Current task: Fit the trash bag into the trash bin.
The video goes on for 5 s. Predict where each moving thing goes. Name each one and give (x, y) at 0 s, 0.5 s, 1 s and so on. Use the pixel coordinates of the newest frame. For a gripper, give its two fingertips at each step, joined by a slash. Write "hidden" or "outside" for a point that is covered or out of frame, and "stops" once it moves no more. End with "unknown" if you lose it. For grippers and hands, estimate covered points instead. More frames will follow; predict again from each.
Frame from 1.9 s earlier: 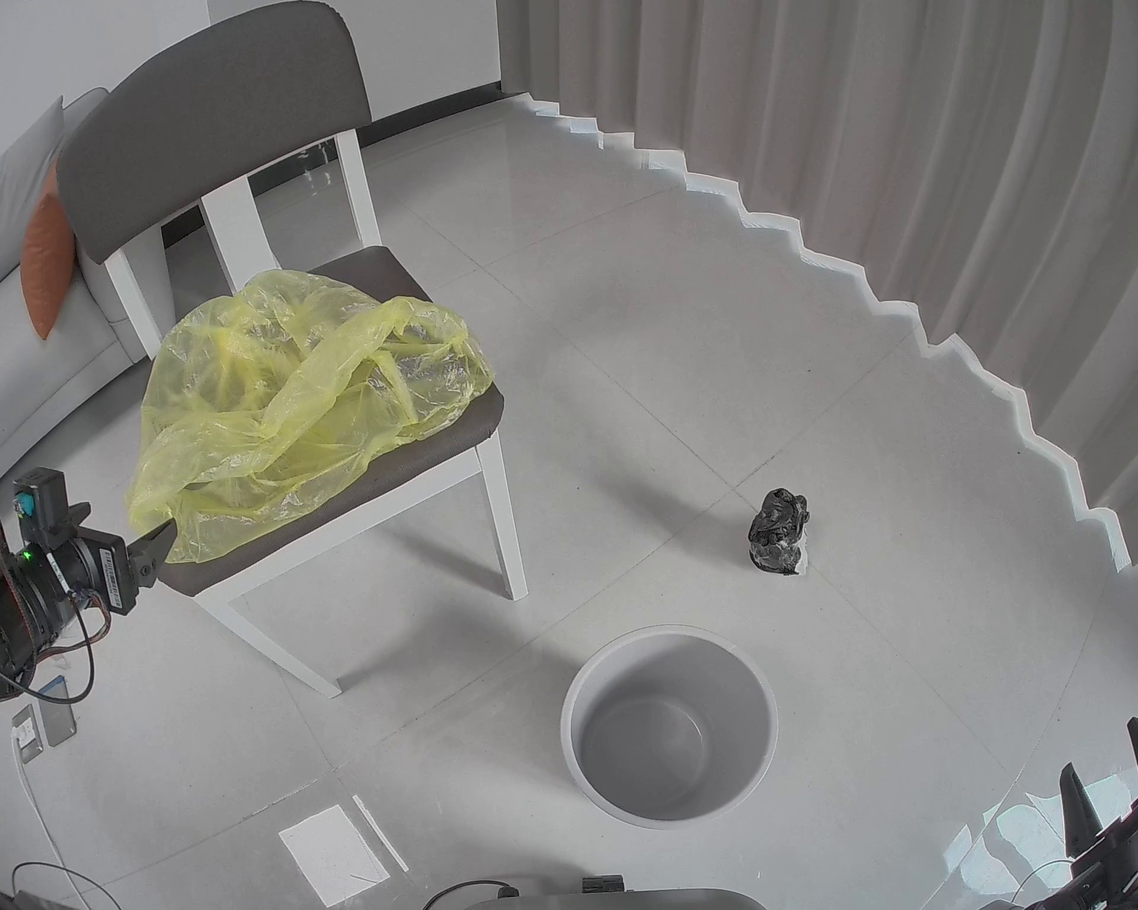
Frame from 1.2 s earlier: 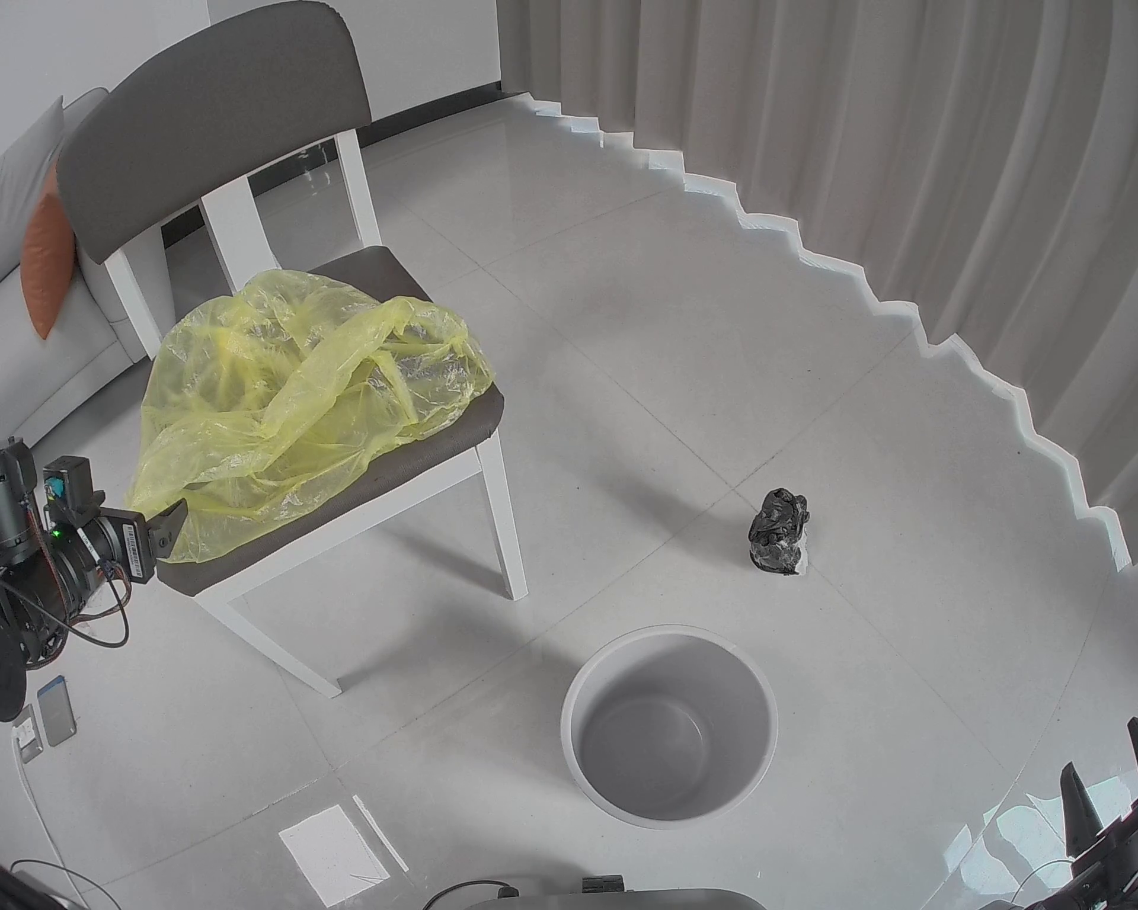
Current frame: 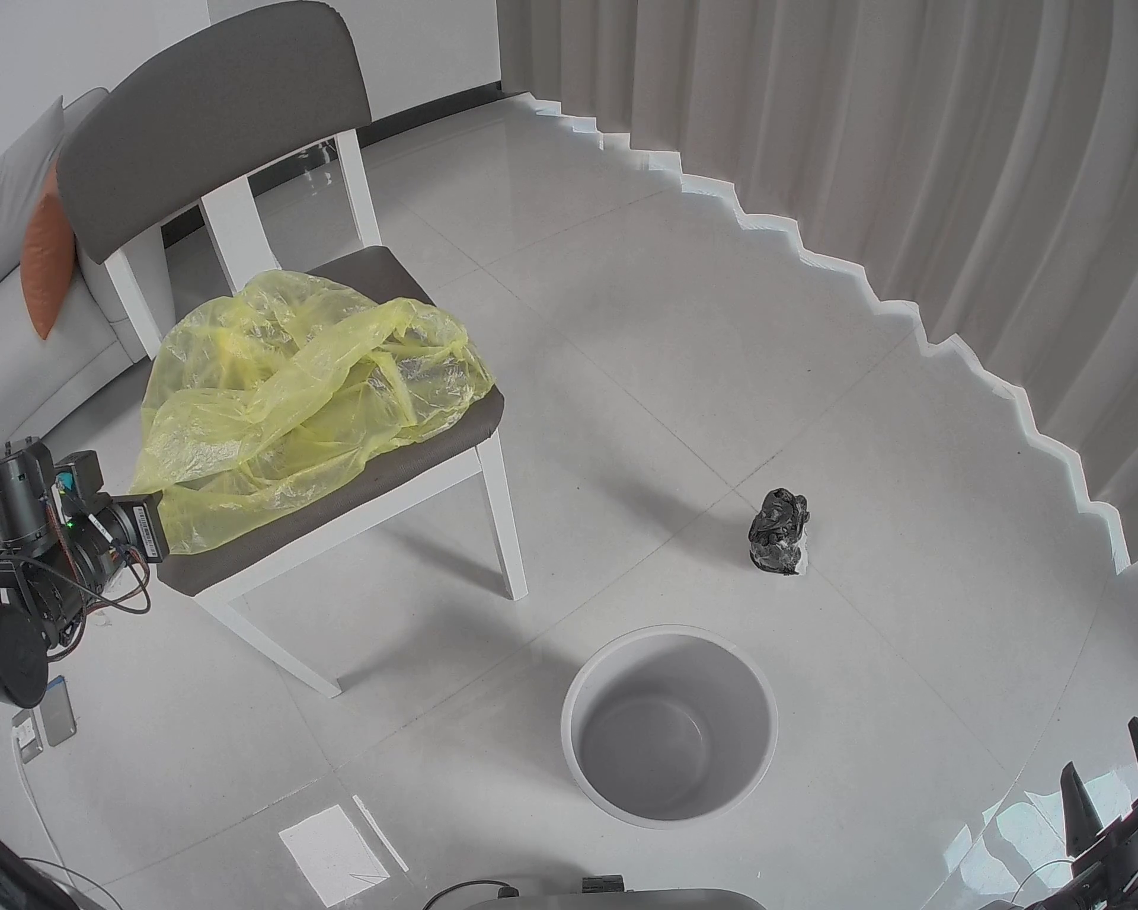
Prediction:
yellow plastic trash bag: (301, 407) (320, 386) (368, 341) (498, 370) (526, 414) (513, 407) (518, 407) (497, 411) (475, 405) (459, 396) (569, 450)
robot's left gripper: (156, 494)/(160, 494) (201, 424)/(205, 425) (260, 328)/(264, 330) (293, 288)/(296, 293) (333, 320)/(335, 328) (311, 277)/(313, 285) (309, 277)/(311, 286) (303, 270)/(305, 279) (295, 259)/(296, 268) (293, 252)/(293, 260) (360, 293)/(365, 295)
robot's right gripper: (1073, 762)/(1133, 721) outside outside (1075, 397)/(1096, 393) (1031, 408)/(1056, 404) (957, 436)/(984, 423) (869, 378)/(903, 374) (803, 430)/(846, 413) (758, 441)/(808, 421) (778, 437)/(781, 436) (844, 461)/(847, 460)

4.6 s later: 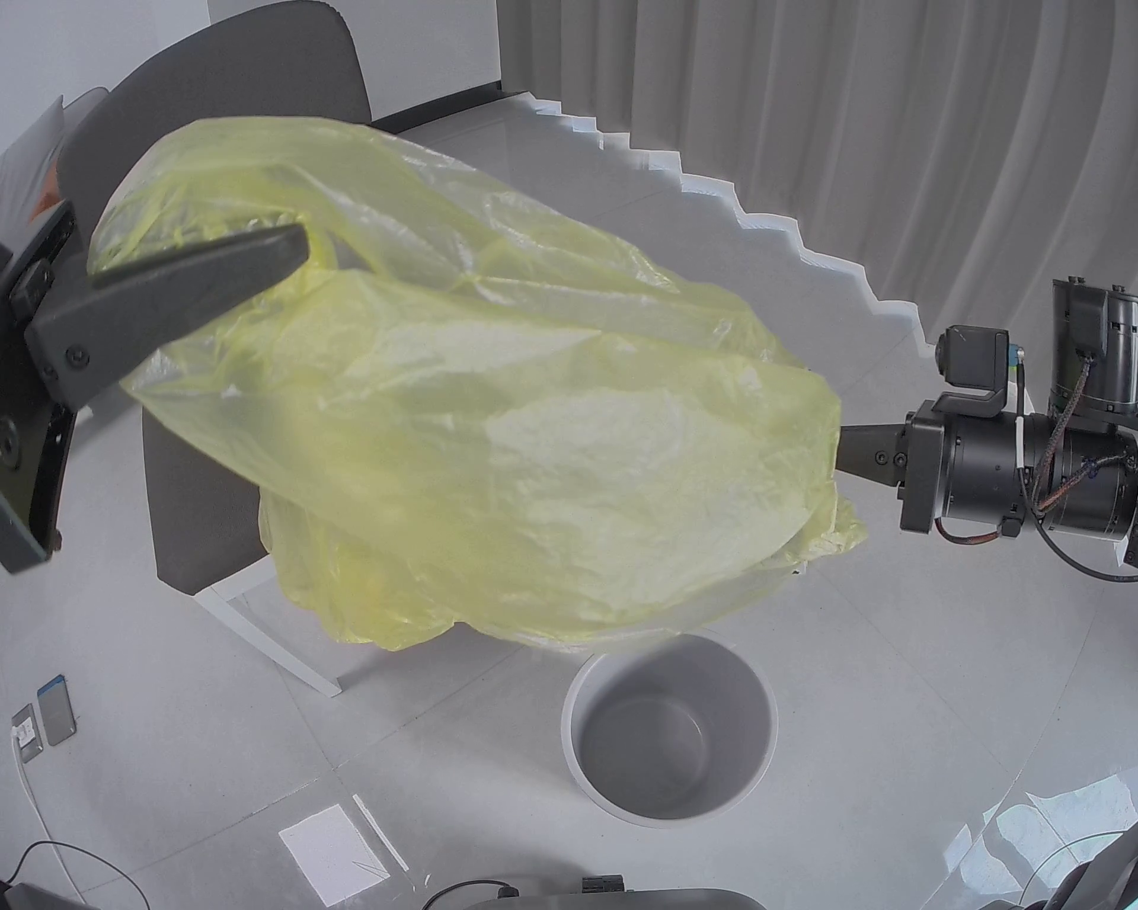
yellow plastic trash bag: (455, 395) (597, 464) (697, 631) (718, 663) (738, 695) (742, 716) (723, 721) (704, 734) (693, 759) (682, 760) (678, 735)
robot's left gripper: (294, 246)/(295, 254) (398, 354)/(404, 356) (516, 612)/(522, 616) (572, 678)/(578, 682) (628, 711)/(633, 713) (632, 734)/(637, 736) (609, 741)/(613, 743) (593, 763)/(597, 765) (571, 797)/(575, 800) (568, 789)/(572, 791) (548, 758)/(551, 760)
robot's right gripper: (783, 438)/(785, 437) (864, 489)/(866, 488) (900, 578)/(902, 577) (874, 604)/(876, 603) (862, 626)/(864, 625) (847, 621)/(850, 620) (827, 628)/(830, 627) (797, 644)/(800, 643) (794, 679)/(797, 678) (784, 681)/(786, 680) (780, 652)/(782, 651)

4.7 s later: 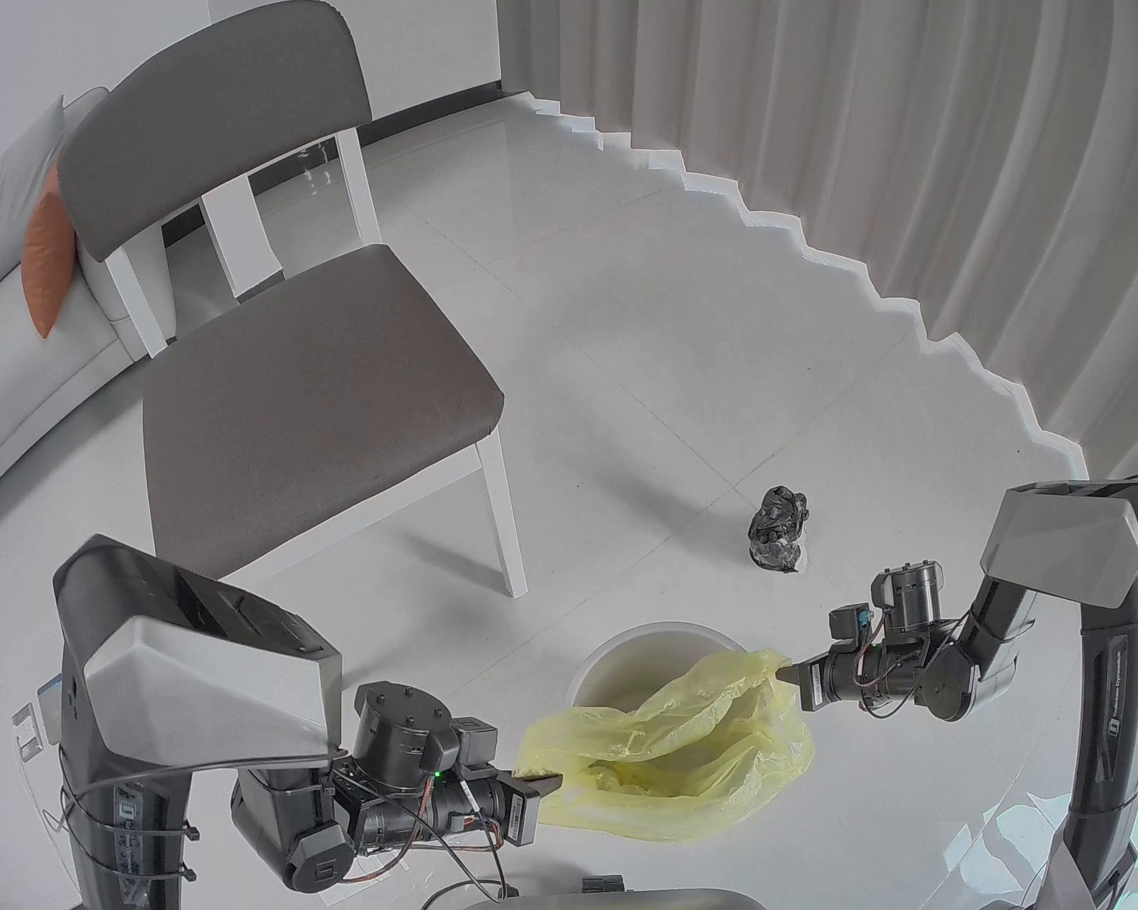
yellow plastic trash bag: (677, 754) (678, 722) (679, 693) (678, 683) (673, 692) (668, 710) (666, 740) (665, 756) stops
robot's left gripper: (556, 781)/(560, 782) (552, 745)/(556, 747) (566, 709)/(569, 710) (556, 683)/(560, 684) (551, 687)/(555, 688) (547, 739)/(551, 741) (548, 776)/(552, 777) (546, 792)/(549, 794) (540, 795)/(544, 797) (546, 791)/(549, 792) (549, 786)/(552, 787)
robot's right gripper: (778, 672)/(781, 672) (784, 642)/(786, 642) (788, 613)/(790, 612) (787, 592)/(789, 591) (781, 601)/(783, 600) (771, 659)/(773, 659) (775, 693)/(777, 693) (777, 707)/(779, 706) (781, 714)/(783, 713) (785, 712)/(787, 710) (782, 689)/(784, 688)

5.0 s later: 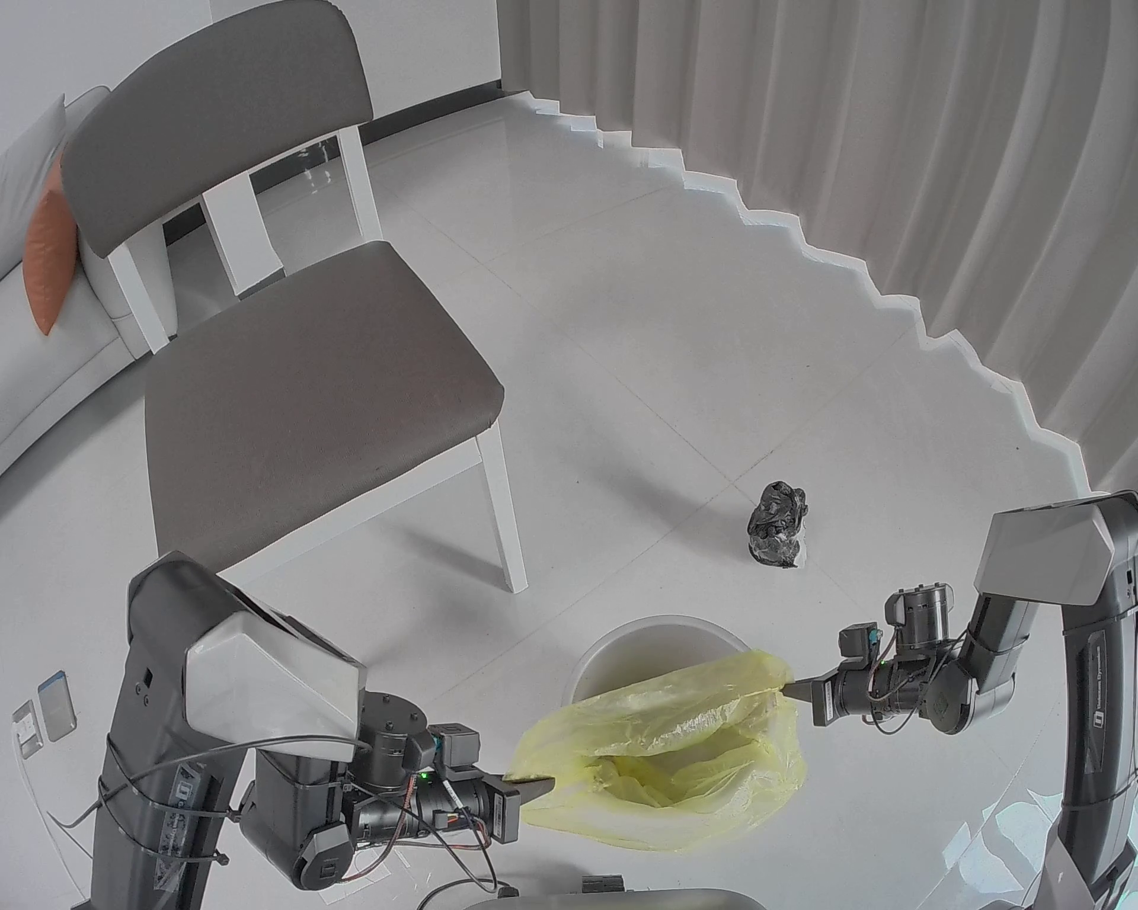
yellow plastic trash bag: (663, 755) (667, 716) (672, 704) (671, 695) (669, 691) (668, 689) (665, 697) (663, 711) (667, 695) (663, 701) (659, 706)
robot's left gripper: (549, 786)/(552, 787) (555, 731)/(558, 733) (563, 710)/(566, 711) (565, 689)/(568, 690) (563, 677)/(566, 678) (557, 681)/(561, 682) (558, 693)/(561, 694) (544, 746)/(547, 747) (568, 701)/(572, 702) (522, 685)/(590, 698) (496, 715)/(565, 736)
robot's right gripper: (782, 689)/(784, 688) (793, 649)/(795, 648) (799, 626)/(801, 625) (800, 611)/(802, 611) (801, 595)/(803, 594) (789, 605)/(797, 601) (798, 599)/(842, 582) (812, 587)/(857, 567) stops

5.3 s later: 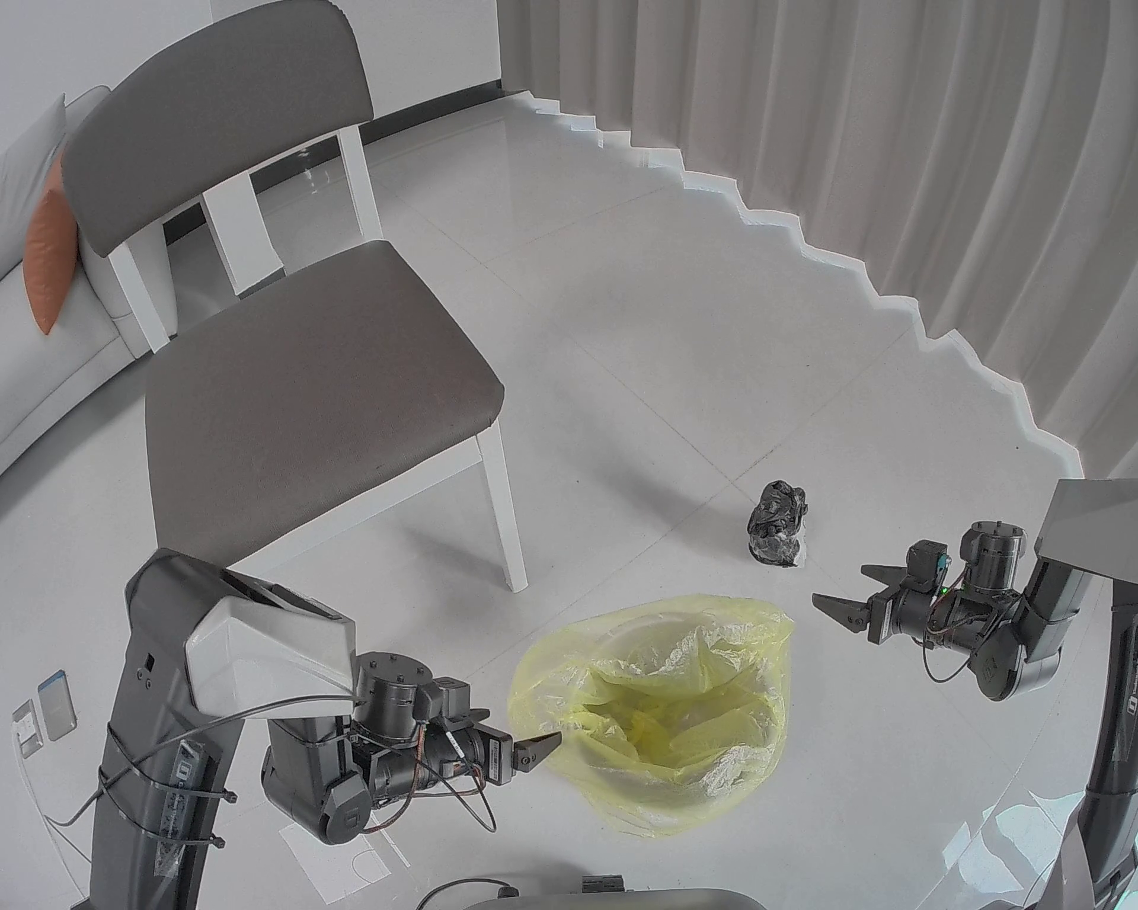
yellow plastic trash bag: (658, 707) (662, 715) (681, 707) (687, 706) (692, 700) (669, 702) stops
round gray trash bin: (669, 711) (669, 711) (685, 702) (688, 698) (692, 695) (670, 697) stops
robot's left gripper: (490, 718)/(558, 743) (495, 728)/(561, 761) (519, 703)/(584, 740) (522, 696)/(588, 731) (523, 688)/(590, 720) (495, 688)/(562, 718) (490, 669)/(559, 700) (488, 654)/(559, 688) stops
robot's right gripper: (817, 595)/(863, 570) (817, 591)/(863, 567) (823, 568)/(868, 551) (824, 566)/(868, 549) (825, 565)/(868, 555) (832, 533)/(874, 535) (787, 573)/(835, 567) (755, 619)/(804, 608) (755, 619)/(793, 610) (779, 611)/(782, 610) (775, 602)/(778, 602)

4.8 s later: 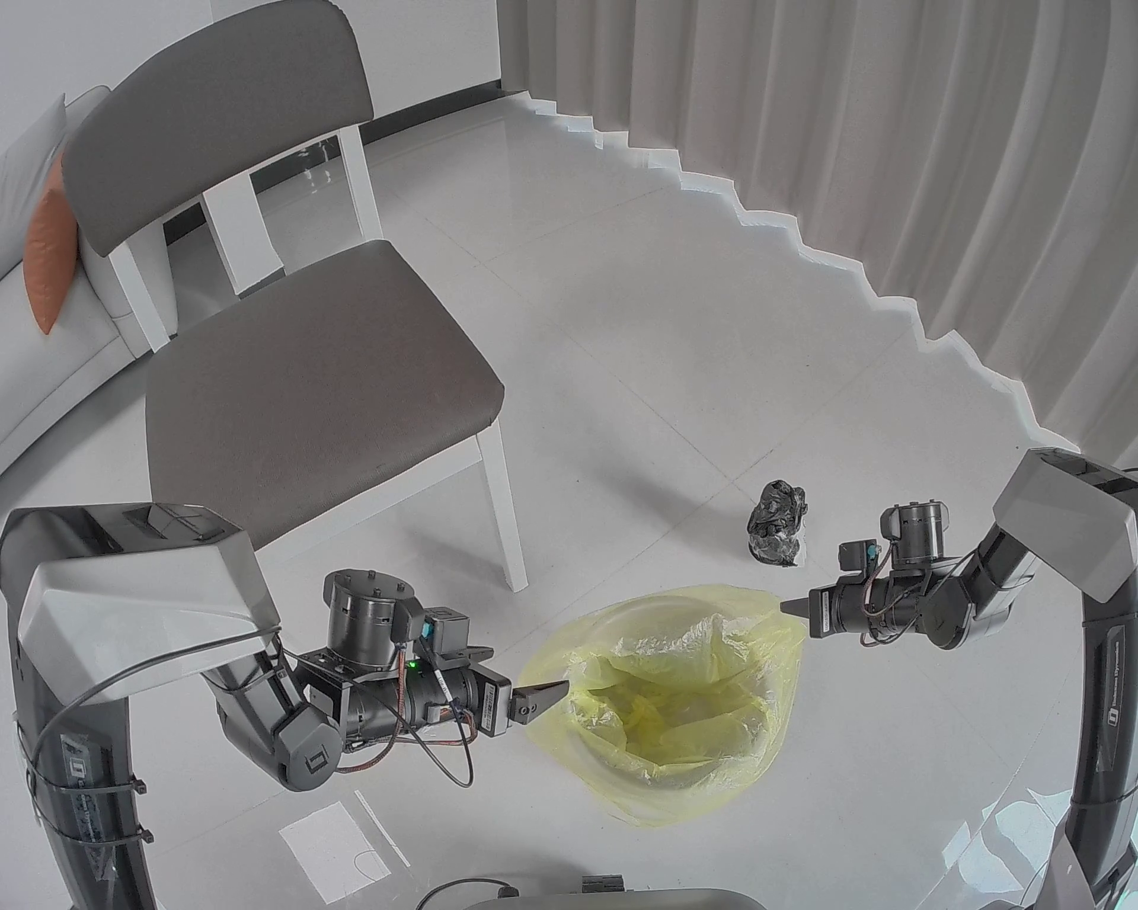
yellow plastic trash bag: (669, 700) (654, 707) (654, 711) (646, 717) stops
robot's left gripper: (493, 656)/(565, 691) (493, 652)/(564, 687) (494, 649)/(565, 682) (490, 617)/(565, 650) (470, 609)/(545, 639) (445, 597)/(521, 625) (439, 598)/(515, 625) (455, 598)/(529, 626) (455, 607)/(529, 635) (457, 609)/(531, 638) (464, 604)/(537, 632)
robot's right gripper: (782, 606)/(785, 605) (753, 606)/(756, 605) (729, 611)/(731, 610) (722, 631)/(739, 628) (721, 639)/(771, 627) (740, 607)/(794, 592) (729, 621)/(784, 595) (687, 705)/(738, 655) (670, 764)/(715, 705) (659, 806)/(699, 740) (672, 802)/(694, 764)

